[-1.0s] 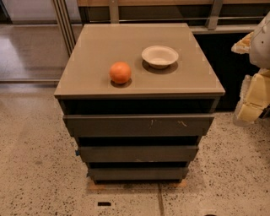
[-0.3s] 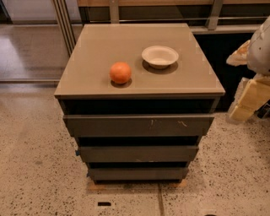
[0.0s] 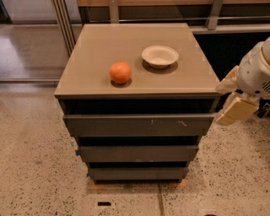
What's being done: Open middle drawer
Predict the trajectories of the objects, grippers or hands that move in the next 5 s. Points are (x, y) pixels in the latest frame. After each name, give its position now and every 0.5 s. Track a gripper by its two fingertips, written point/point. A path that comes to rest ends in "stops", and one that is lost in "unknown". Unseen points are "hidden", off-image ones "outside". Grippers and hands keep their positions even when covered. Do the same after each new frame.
robot gripper: (216, 89)/(217, 122) (184, 138)/(185, 141) (173, 150)/(175, 153) (169, 160)/(170, 163) (160, 173)/(162, 176) (161, 174)/(162, 177) (161, 176)/(162, 179) (165, 157)/(164, 190) (165, 147)/(162, 190) (162, 142)/(158, 183) (159, 138)/(155, 178)

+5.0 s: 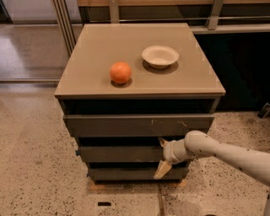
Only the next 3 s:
gray drawer: (138, 152) (138, 152) (138, 152) (138, 154) (138, 156) (138, 160) (139, 162)
robot gripper: (159, 138)/(155, 178) (157, 139)/(154, 178) (156, 140)/(153, 179) (155, 144)/(154, 185) (155, 148)/(155, 190) (155, 156)/(159, 197) (158, 162)/(164, 202)

